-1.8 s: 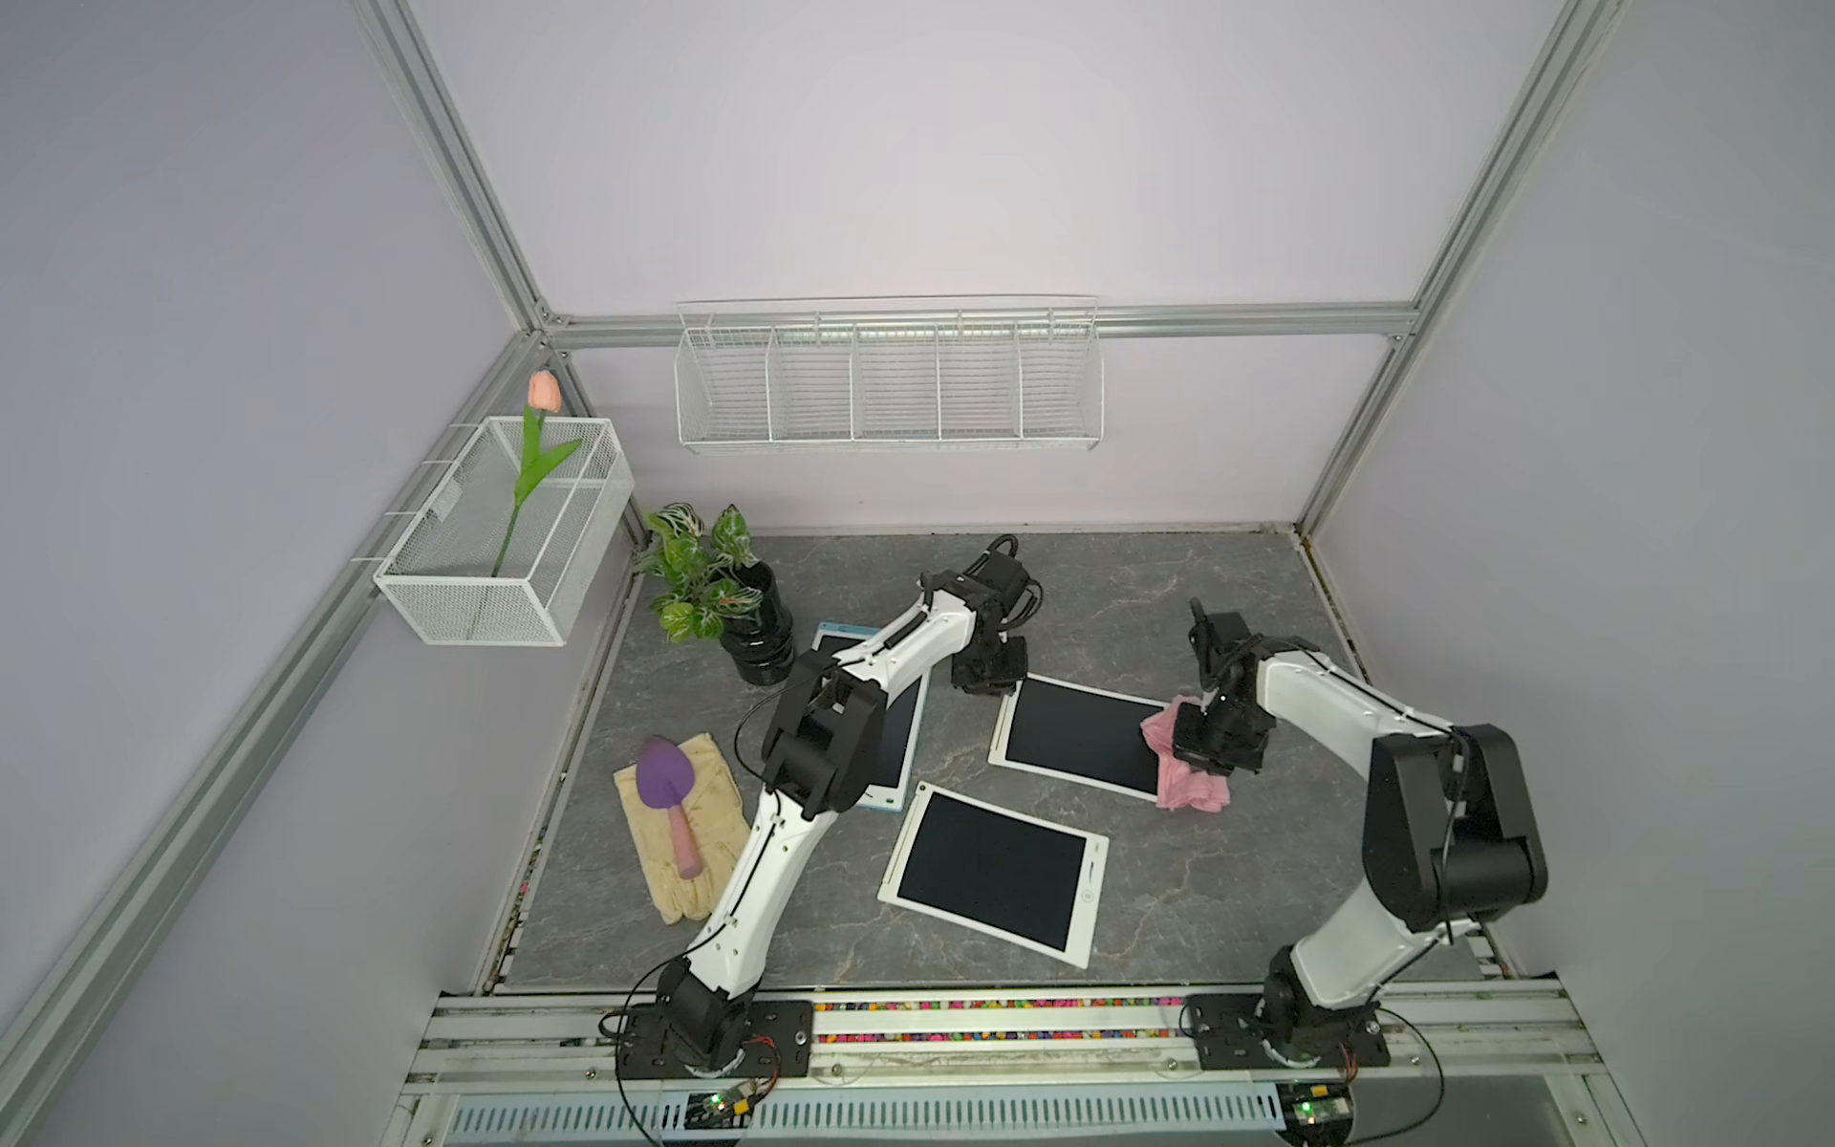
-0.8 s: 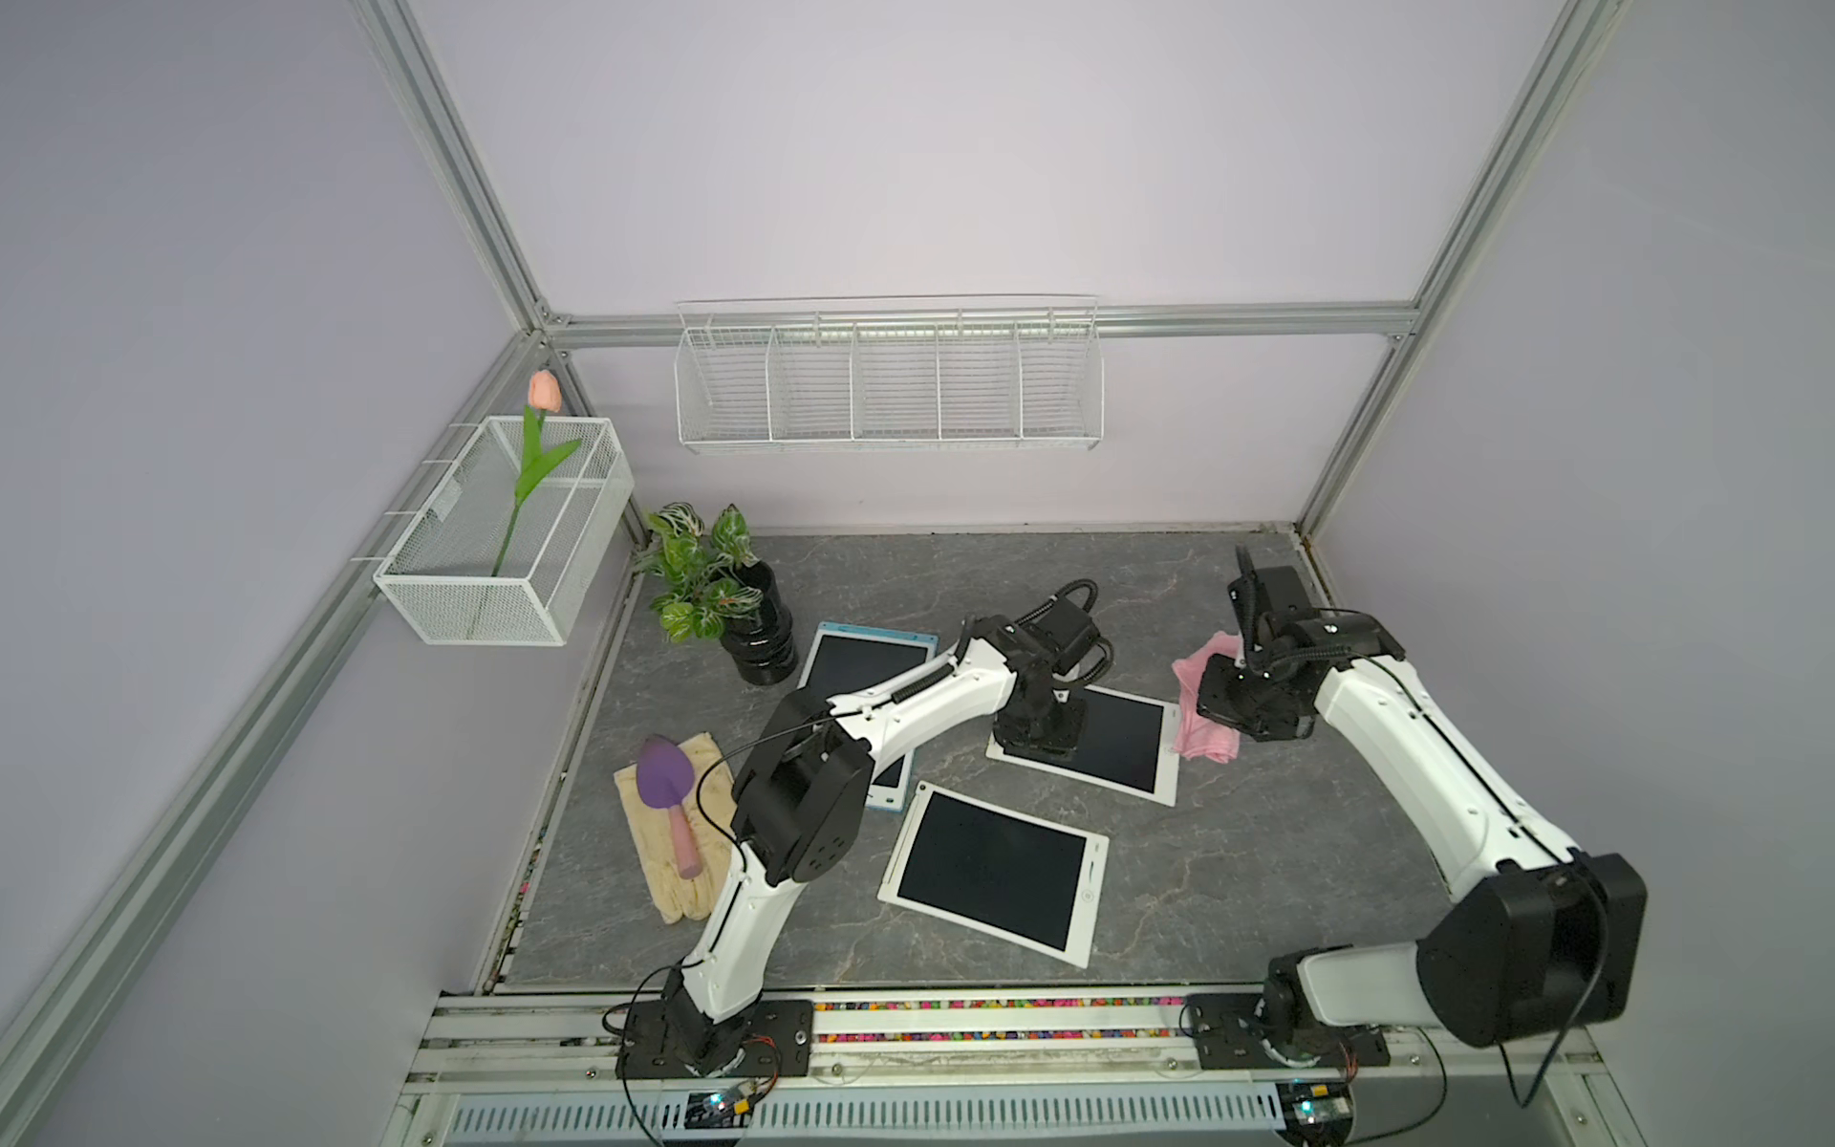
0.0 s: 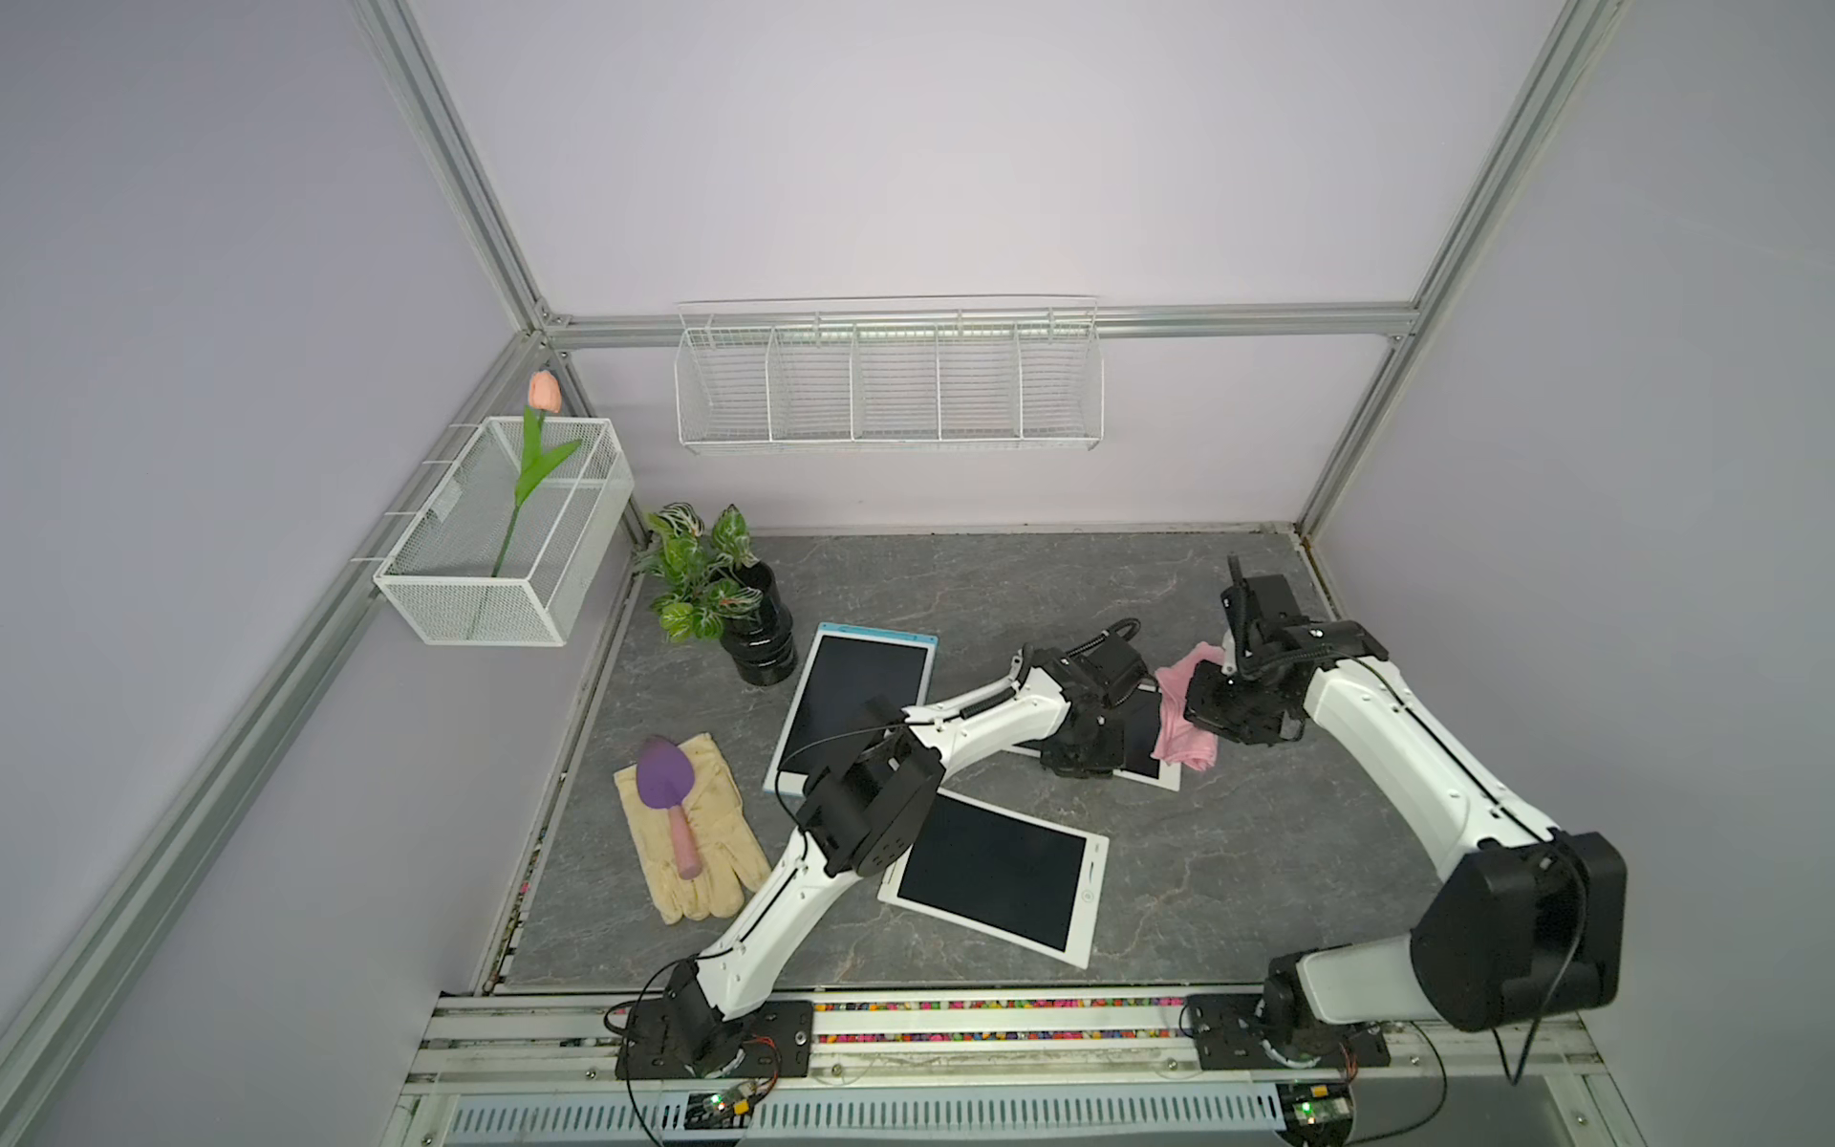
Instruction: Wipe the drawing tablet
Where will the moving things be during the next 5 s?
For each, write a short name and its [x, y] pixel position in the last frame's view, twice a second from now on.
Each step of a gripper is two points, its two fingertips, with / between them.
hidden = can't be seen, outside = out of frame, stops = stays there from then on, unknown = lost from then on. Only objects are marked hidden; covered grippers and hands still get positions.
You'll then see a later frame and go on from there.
white-framed drawing tablet: [995, 872] [995, 872] [995, 872] [995, 871] [997, 865] [999, 858] [1004, 828] [1008, 782] stops
robot's left gripper: [1090, 774]/[1106, 774] [1074, 743]/[1093, 743] [1003, 872]/[1026, 875] [991, 934]/[1013, 938] [988, 947]/[1010, 952] [976, 942]/[1000, 948] [990, 893]/[1014, 899] [1012, 834]/[1036, 840] [974, 751]/[1006, 750] [918, 736]/[942, 731] [920, 744]/[944, 739]

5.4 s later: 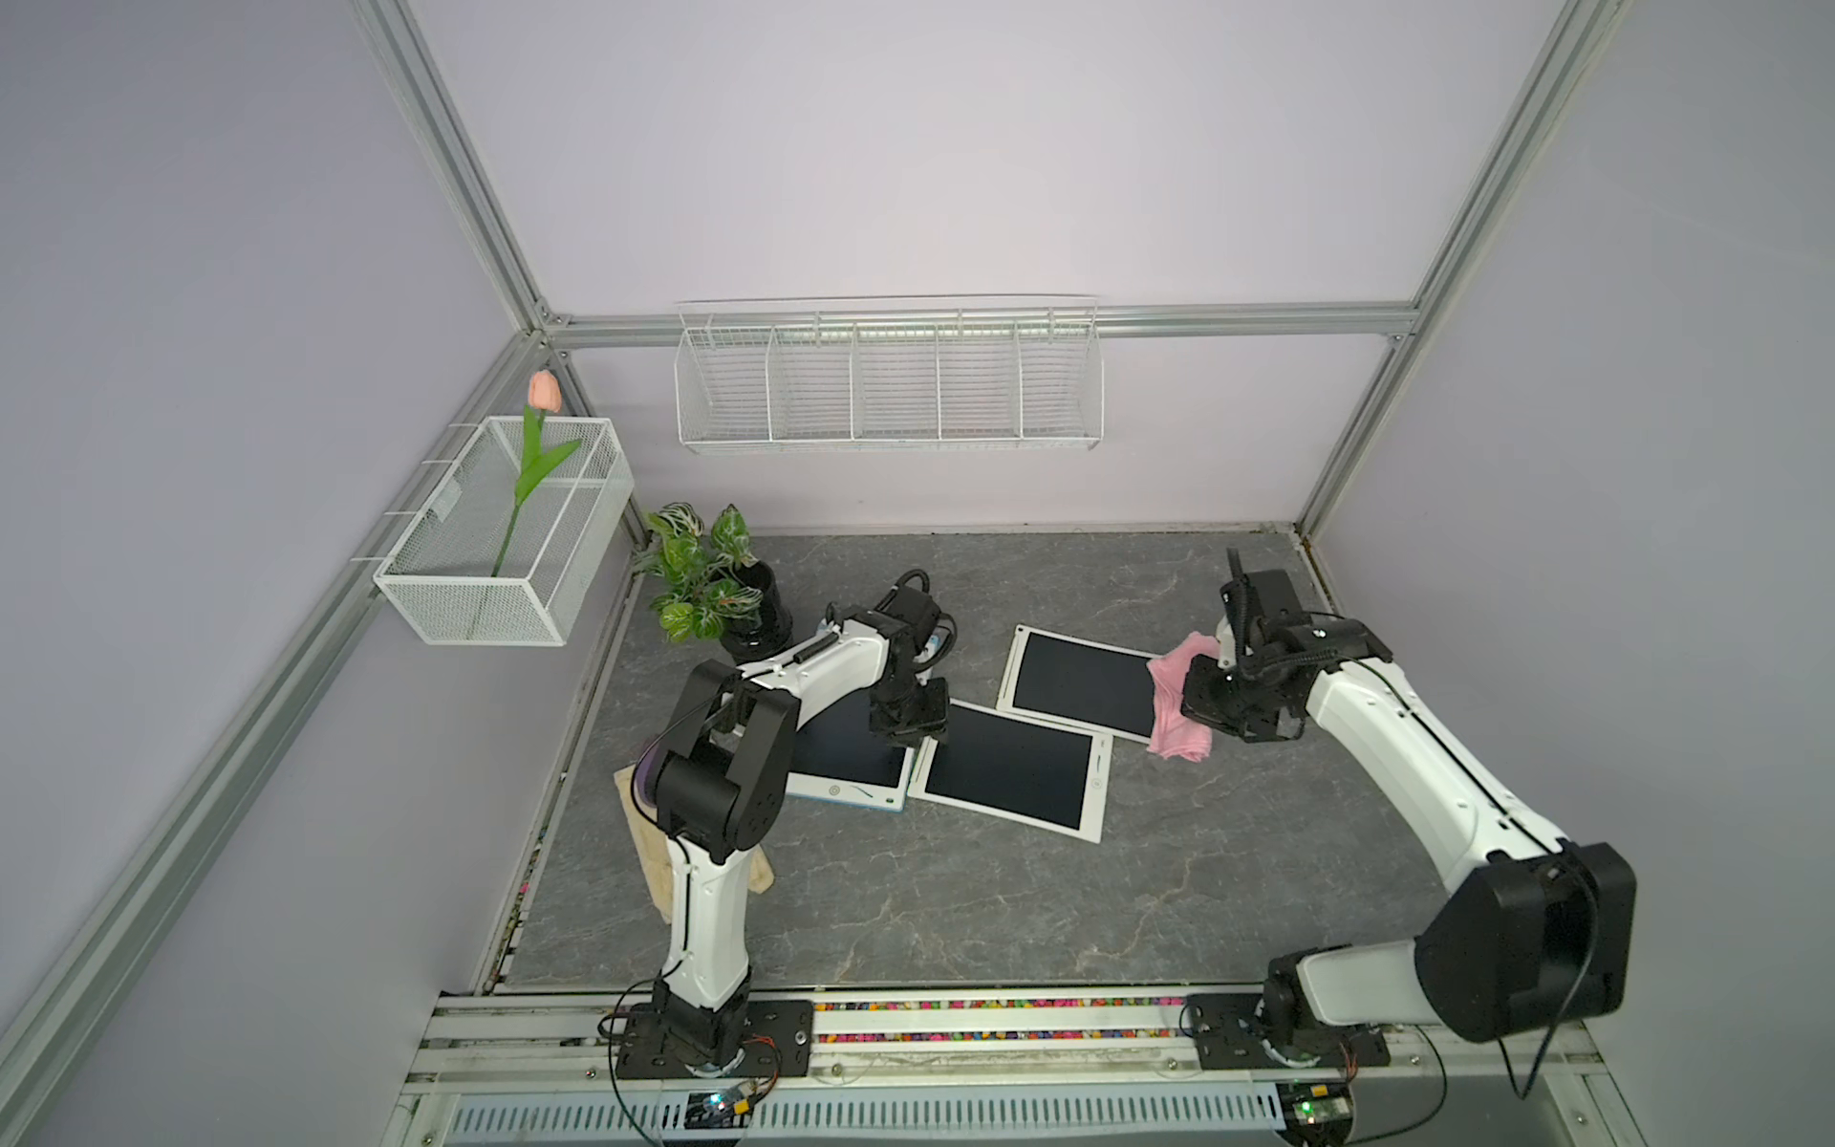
pink cloth: [1184, 697] [1173, 700] [1133, 711] [1051, 734] [1003, 758] [1004, 756] [1010, 747] [1018, 731] stops
white-framed drawing tablet: [1009, 768] [1018, 771] [1053, 781] [1064, 783] [1064, 783] [1067, 787] stops
robot's left gripper: [920, 744]/[947, 739] [930, 747]/[954, 741] [965, 760]/[987, 755] [951, 792]/[972, 788] [953, 796]/[973, 790] [954, 795]/[974, 789] [951, 776]/[972, 771] [956, 795]/[978, 791] [964, 807]/[985, 805] stops
robot's right gripper: [1192, 714]/[1194, 714] [1186, 716]/[1188, 717] [1159, 720]/[1162, 721] [1052, 737]/[1054, 737] [1002, 770]/[1004, 770] [1013, 732]/[1015, 732] [1011, 775]/[1014, 776] [1025, 746]/[1027, 746] [1024, 748]/[1026, 749] [1016, 757]/[1019, 758] [1005, 773]/[1007, 774]

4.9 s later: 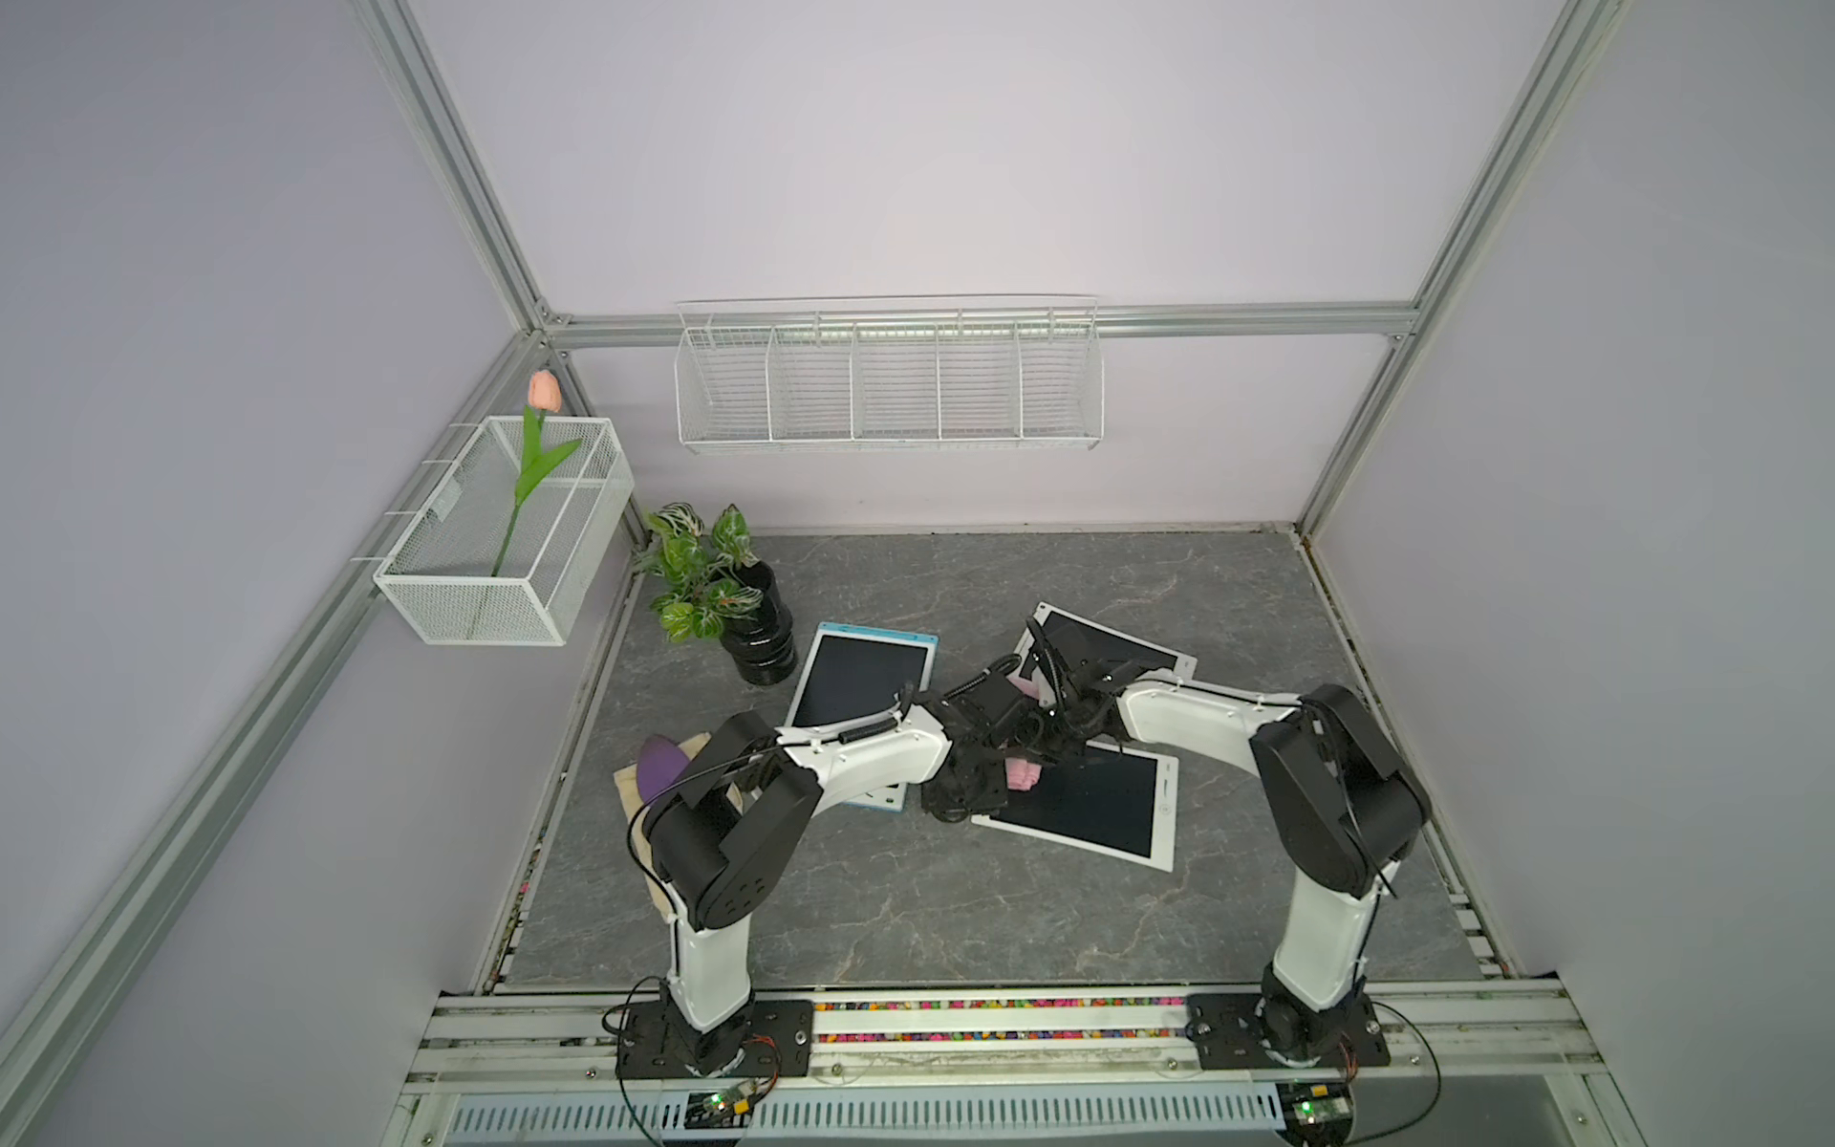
pink cloth: [1021, 737] [1022, 737] [1029, 736] [1053, 738] [1067, 753] [1057, 752] [1069, 773] [1118, 768] [1106, 759] [1095, 750] [1087, 761]
robot's left gripper: [965, 807]/[985, 805] [965, 808]/[986, 806] [966, 807]/[986, 805] [966, 807]/[986, 805] [966, 807]/[986, 805] [966, 807]/[986, 805] [968, 807]/[989, 804] [968, 807]/[989, 804] [969, 807]/[989, 804] [969, 807]/[989, 804] [971, 760]/[995, 757]
robot's right gripper: [1008, 754]/[1010, 754] [1004, 742]/[1006, 743] [997, 762]/[999, 763] [1084, 752]/[1086, 753] [1030, 752]/[1032, 753] [1106, 770]/[1108, 771] [1013, 767]/[1014, 768] [1118, 783]/[1120, 784] [1010, 756]/[1012, 757] [1076, 757]/[1077, 758] [1080, 752]/[1082, 752]

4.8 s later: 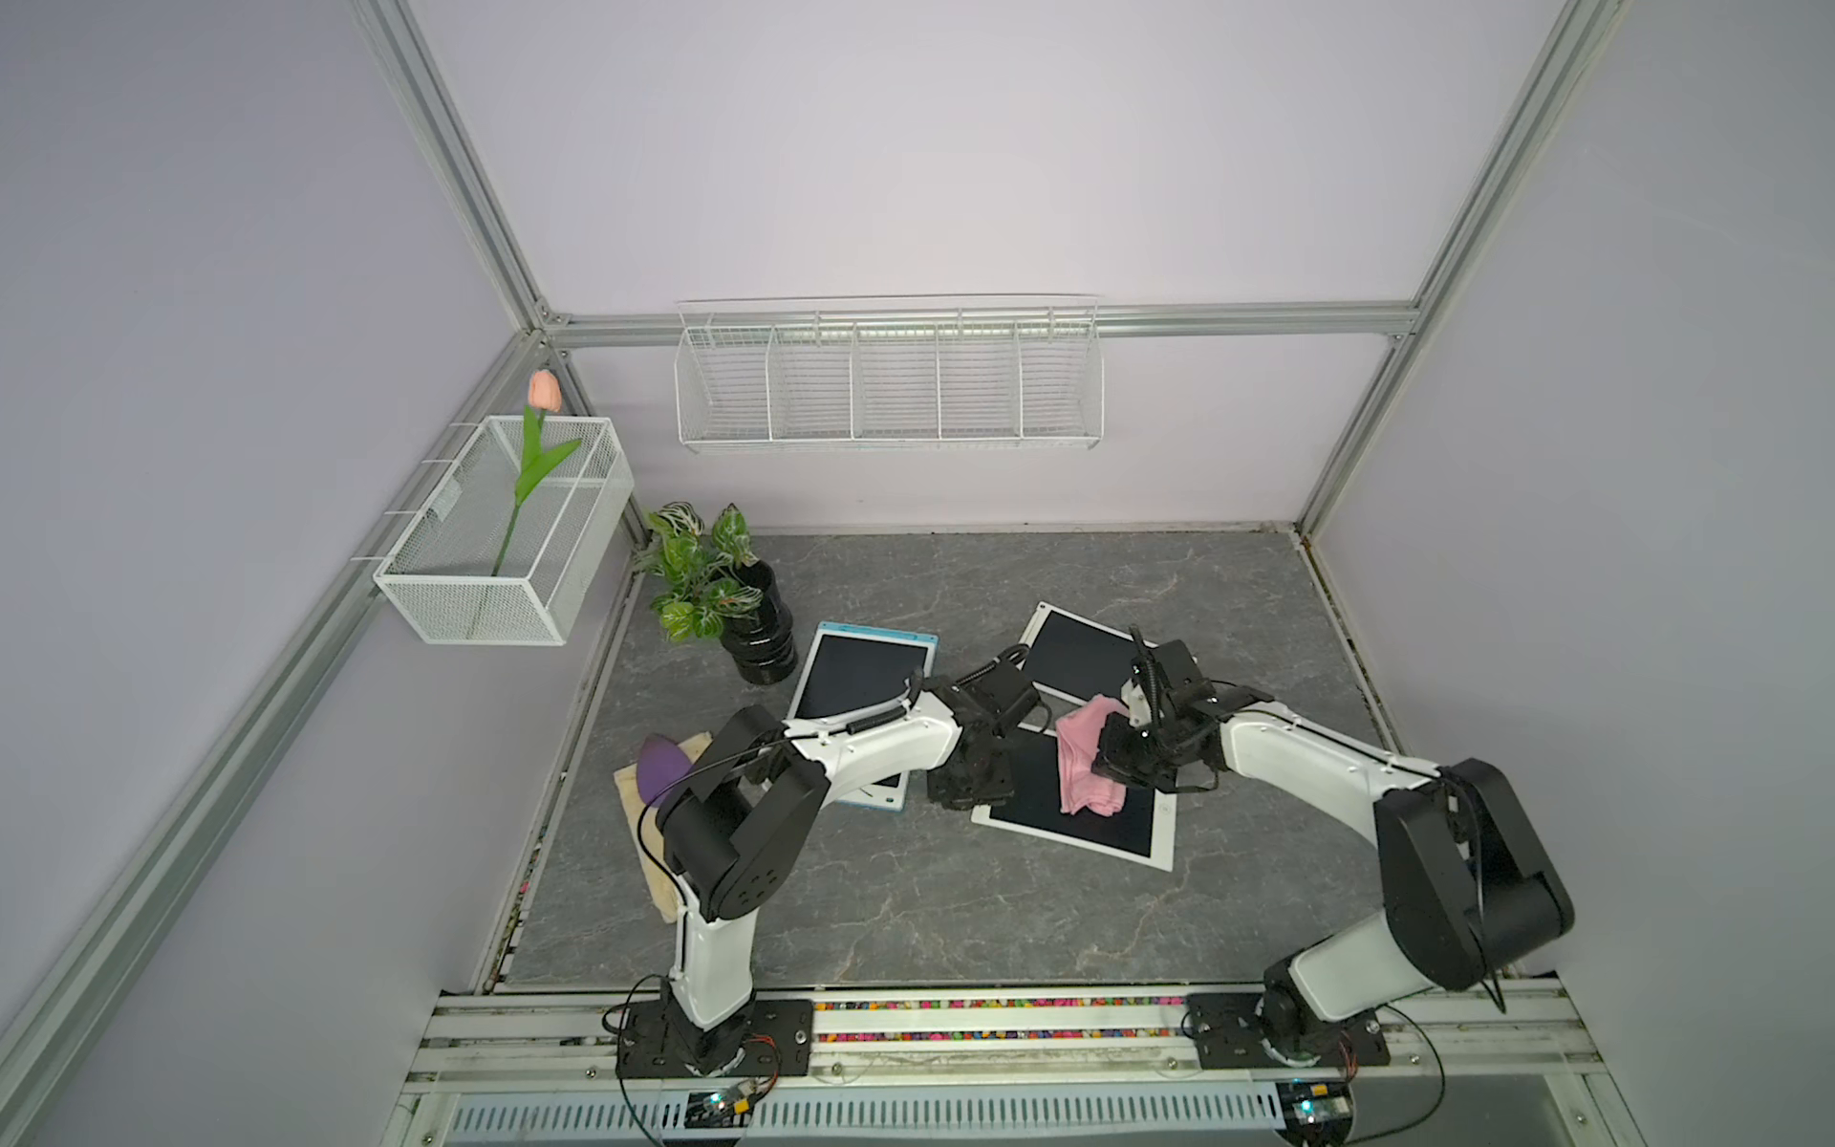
pink cloth: [1090, 757] [1084, 766] [1080, 776] [1077, 786] [1077, 795] [1085, 799] [1074, 798] [1012, 801] [970, 791] [975, 786] [1001, 791]
robot's left gripper: [967, 798]/[990, 796] [971, 738]/[993, 736] [977, 740]/[998, 739] [982, 743]/[1003, 745] [982, 742]/[1002, 744] [972, 734]/[987, 736] stops
robot's right gripper: [1093, 770]/[1095, 771] [1075, 763]/[1077, 764] [1090, 798]/[1091, 799] [1087, 803]/[1089, 803] [1076, 815]/[1078, 816] [1097, 814]/[1099, 814] [1081, 811]/[1084, 811] [1023, 810]/[1025, 810] [967, 793]/[969, 793] [1016, 801]/[1019, 801] [981, 795]/[983, 795]

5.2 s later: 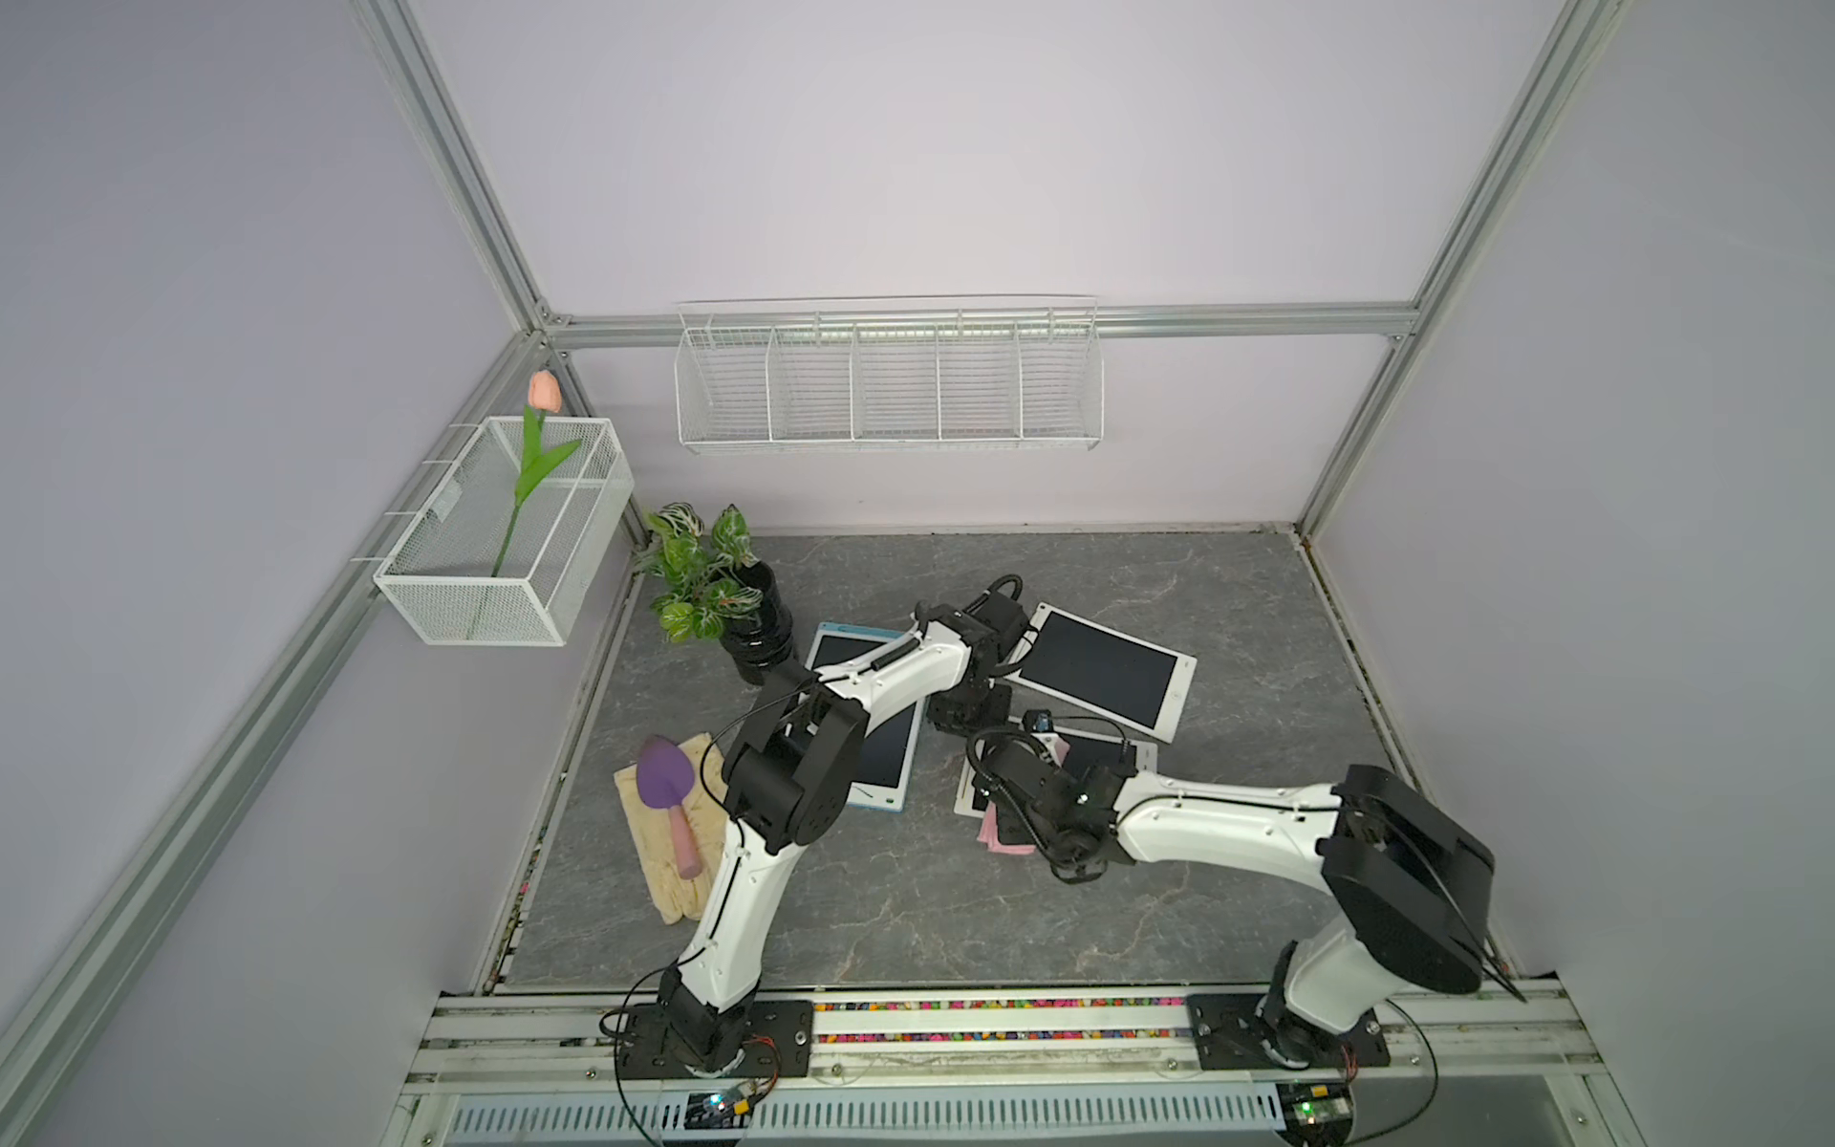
pink cloth: [1012, 794] [978, 794] [1003, 789] [1052, 792] [1052, 804] [1088, 812] [1024, 796] [1092, 821] [1040, 807] [1069, 816] [1111, 780]
robot's right gripper: [1020, 806]/[1022, 806] [986, 802]/[988, 803] [959, 785]/[961, 786] [1076, 802]/[1078, 803] [976, 777]/[978, 778] [1137, 833]/[1139, 834] [1021, 787]/[1022, 788] [1103, 835]/[1105, 836] [1084, 828]/[1086, 829] [1053, 820]/[1056, 821] [1115, 774]/[1116, 774]

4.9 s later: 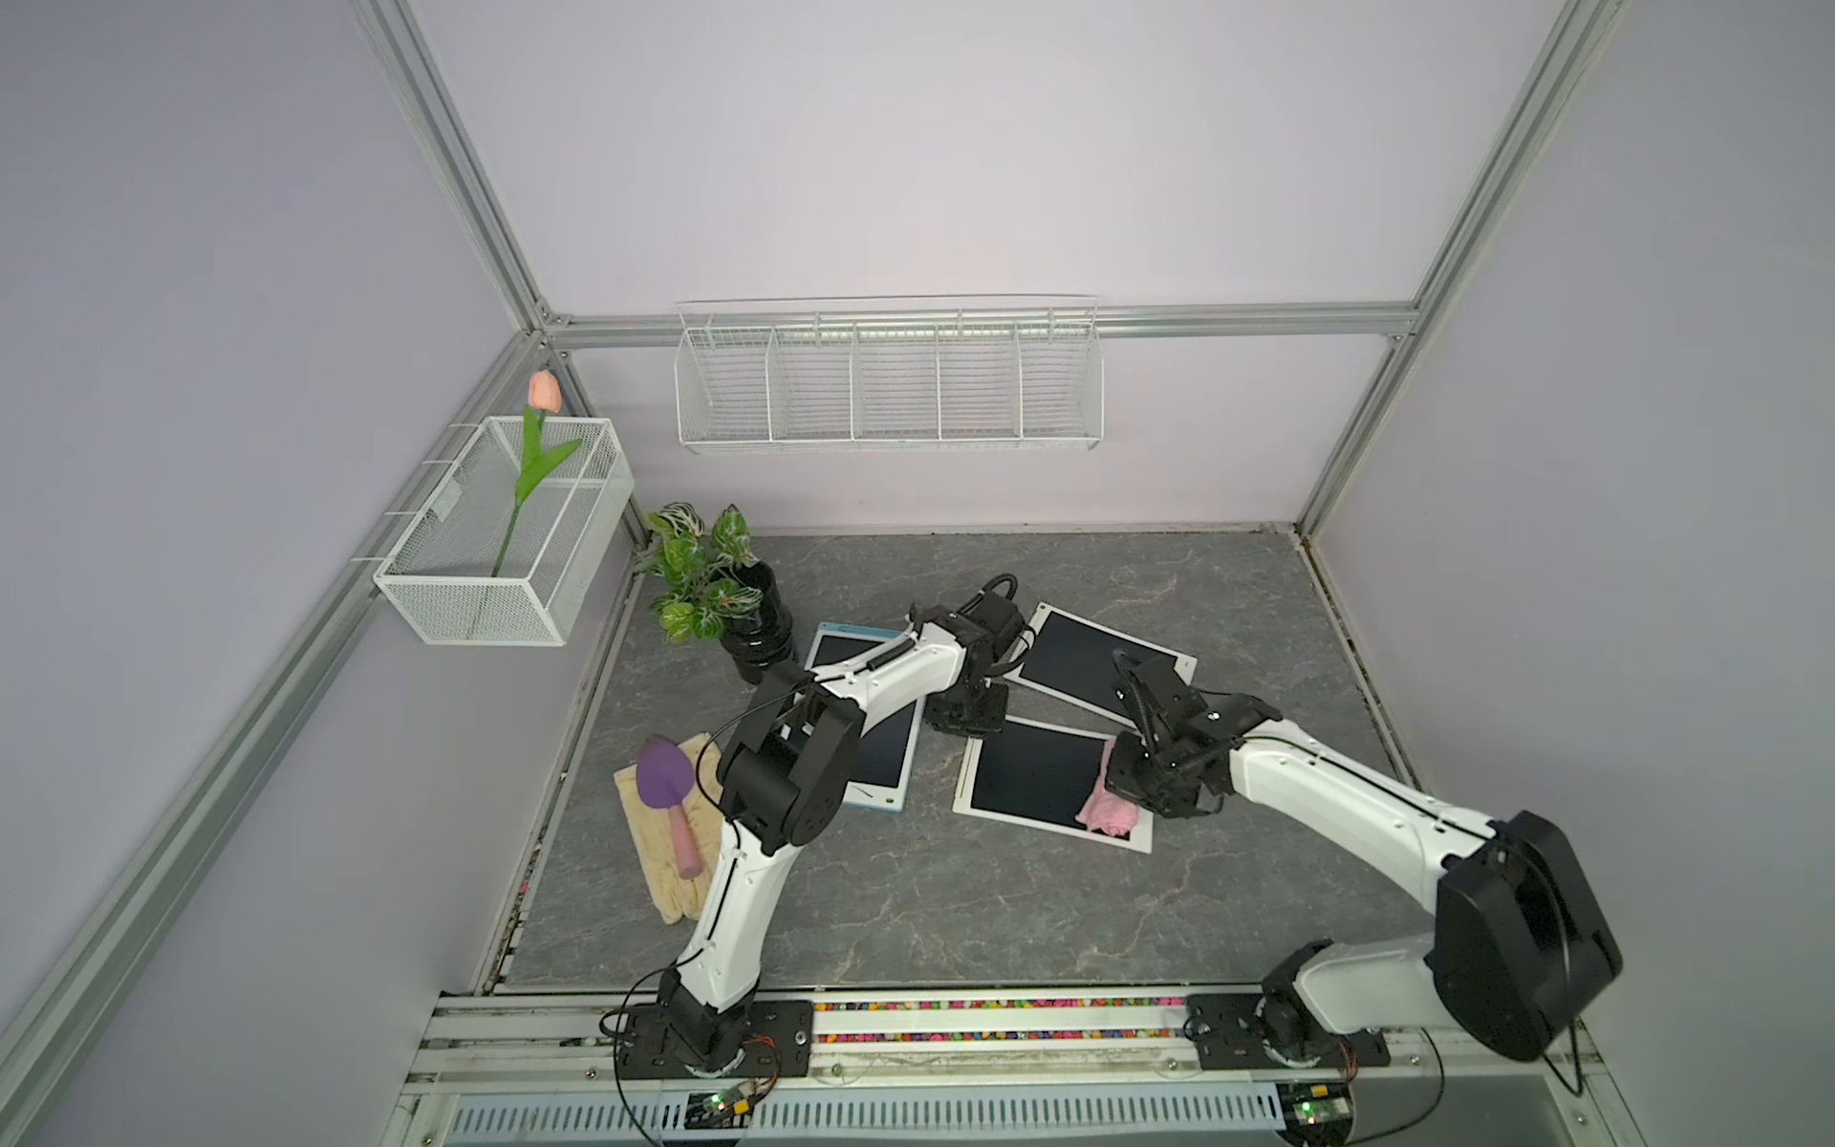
pink cloth: [1112, 789] [1107, 746] [1121, 763] [1138, 768] [1150, 768] [1143, 764] [1134, 763] [1126, 760] [1139, 768] [1157, 778] [1152, 762]
robot's right gripper: [1123, 791]/[1125, 792] [1115, 747]/[1117, 747] [1132, 770]/[1133, 770] [1159, 776]/[1161, 778] [1143, 775]/[1145, 776] [1138, 773]/[1140, 774] [1138, 775]/[1139, 775] [1139, 772]/[1141, 773] [1130, 775]/[1133, 775] [1154, 786]/[1156, 786] [1154, 768]/[1156, 769]

